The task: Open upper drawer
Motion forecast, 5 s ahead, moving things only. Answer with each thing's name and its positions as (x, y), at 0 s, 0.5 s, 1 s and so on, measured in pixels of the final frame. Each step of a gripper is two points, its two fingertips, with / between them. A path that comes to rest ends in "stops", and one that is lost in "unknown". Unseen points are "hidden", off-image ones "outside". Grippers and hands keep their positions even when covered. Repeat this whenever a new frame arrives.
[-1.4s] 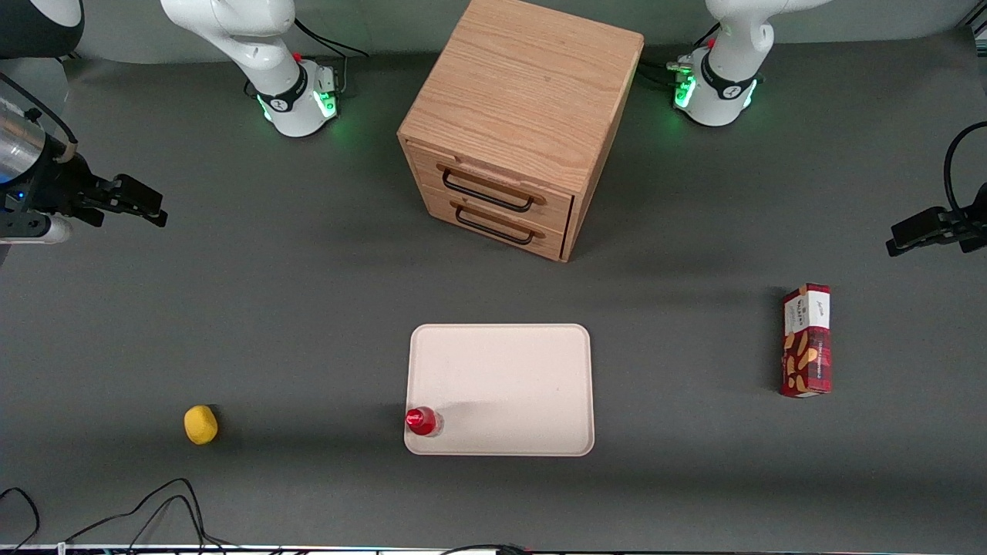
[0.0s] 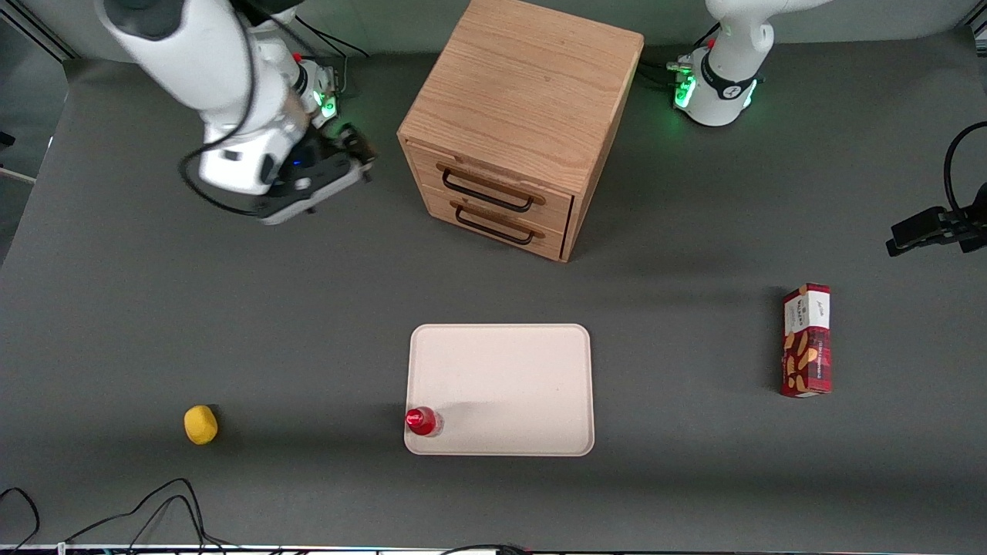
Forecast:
wooden upper drawer with black handle: (509, 139) (509, 139) (509, 139) (509, 139) (509, 139) (509, 139) (505, 148) (498, 165) (490, 183) (483, 200) (475, 216)
gripper: (315, 207)/(367, 178) (395, 209)/(428, 162) (431, 208)/(455, 158) (447, 229)/(468, 182) (465, 233)/(484, 188) (466, 239)/(484, 195) (462, 248)/(478, 204) (450, 268)/(468, 224) (432, 299)/(453, 255) (426, 321)/(448, 277) (415, 337)/(438, 293)

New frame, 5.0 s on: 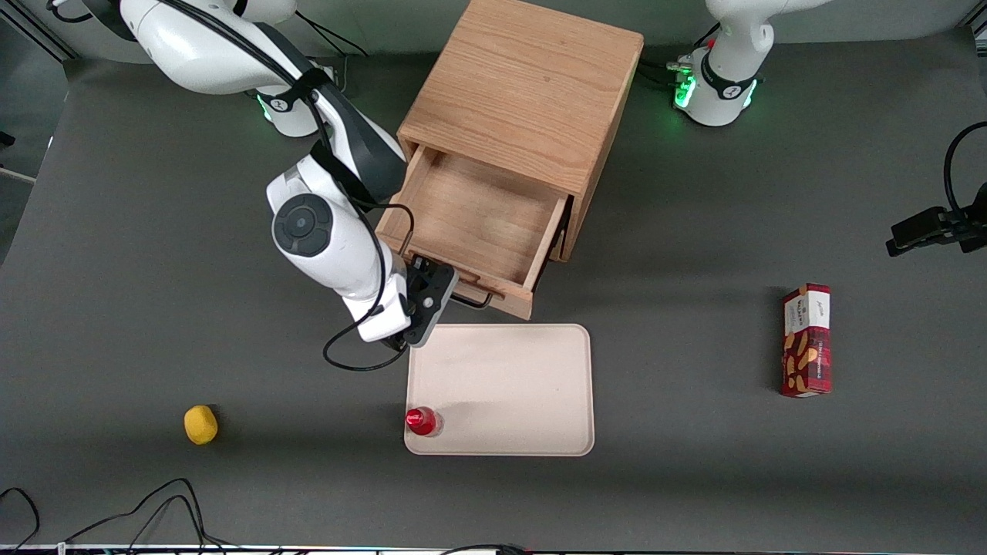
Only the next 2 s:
wooden upper drawer with black handle: (475, 216) (471, 226) (467, 236) stops
gripper: (415, 337)/(438, 292) (400, 354)/(425, 309) (397, 359)/(423, 314) (376, 363)/(411, 315) (233, 335)/(286, 292)

